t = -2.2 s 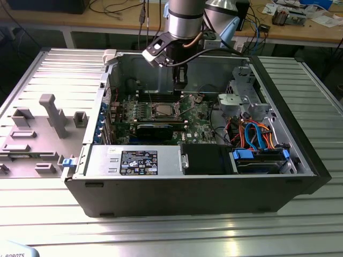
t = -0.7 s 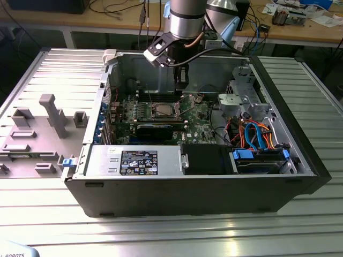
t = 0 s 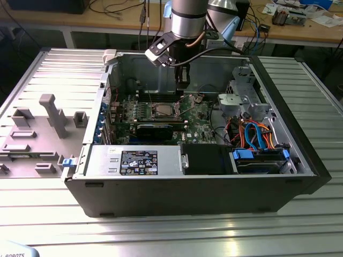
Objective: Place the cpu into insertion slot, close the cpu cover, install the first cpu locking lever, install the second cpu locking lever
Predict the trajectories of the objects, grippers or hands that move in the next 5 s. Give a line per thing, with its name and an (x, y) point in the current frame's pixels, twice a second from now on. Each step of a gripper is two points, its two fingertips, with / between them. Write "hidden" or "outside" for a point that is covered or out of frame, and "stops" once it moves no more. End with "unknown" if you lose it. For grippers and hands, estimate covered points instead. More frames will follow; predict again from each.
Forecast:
gripper: (179, 95)/(179, 95) (179, 95)/(179, 95) (181, 95)/(181, 95) (183, 95)/(183, 95) (186, 95)/(186, 95) (191, 95)/(191, 95) (194, 96)/(194, 96) stops

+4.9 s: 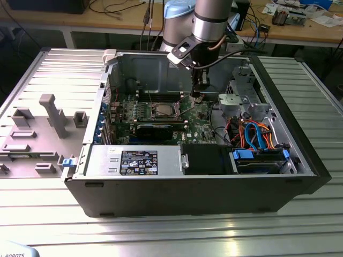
gripper: (195, 96)/(195, 96) (197, 96)/(197, 96) (199, 96)/(199, 96) (200, 98)/(200, 97) (200, 100)/(200, 100) (200, 101)/(200, 101) (199, 101)/(199, 101) stops

